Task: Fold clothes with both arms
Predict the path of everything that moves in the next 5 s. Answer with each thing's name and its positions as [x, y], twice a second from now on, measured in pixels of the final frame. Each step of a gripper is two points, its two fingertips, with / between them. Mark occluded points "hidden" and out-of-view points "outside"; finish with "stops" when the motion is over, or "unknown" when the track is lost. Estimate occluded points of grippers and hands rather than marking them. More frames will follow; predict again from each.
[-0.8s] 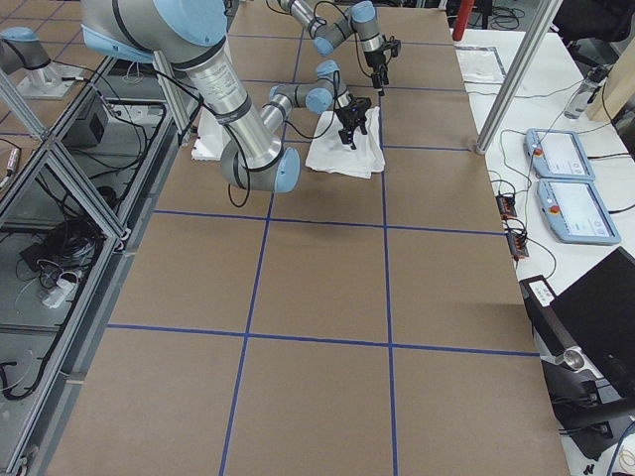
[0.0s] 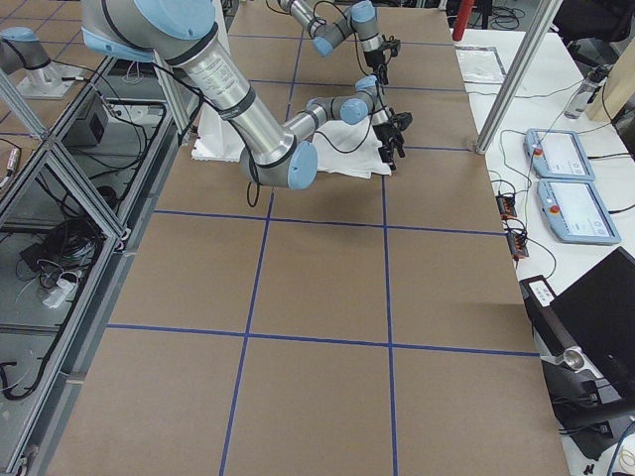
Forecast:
robot's left gripper: [386, 87]/[381, 97] [375, 97]/[372, 107] [364, 108]/[361, 118] [372, 113]/[370, 125] [403, 103]/[406, 116] [407, 90]/[407, 102] [401, 82]/[398, 93] stops
robot's right gripper: [402, 158]/[394, 170] [412, 152]/[404, 164] [410, 149]/[403, 162] [410, 150]/[403, 164] [409, 152]/[402, 166] [401, 150]/[395, 165] [388, 148]/[381, 163] [375, 150]/[369, 161] [370, 152]/[364, 162] [371, 157]/[368, 162] [378, 165]/[378, 165]

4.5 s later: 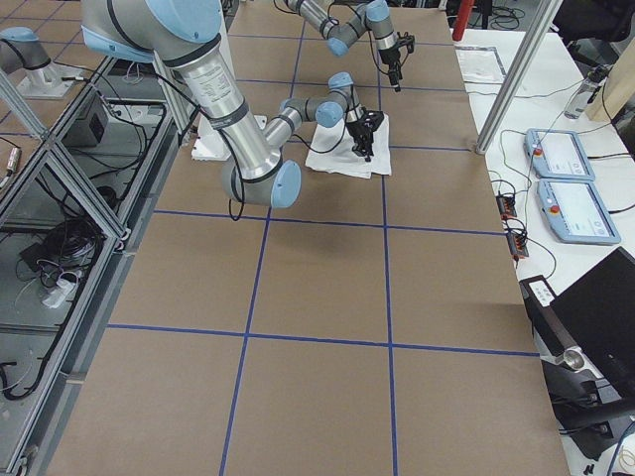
robot's left gripper: [400, 82]/[398, 93] [400, 82]/[398, 92] [399, 81]/[397, 92] [394, 78]/[391, 88] [384, 56]/[377, 68] [378, 13]/[368, 24] outside outside outside stops
robot's right gripper: [371, 157]/[368, 162] [378, 165]/[378, 165] [378, 169]/[378, 169] [385, 164]/[383, 169] [388, 152]/[386, 168] [378, 190]/[382, 210] [349, 257]/[353, 285] [312, 296]/[308, 331] [307, 302]/[302, 337] stops

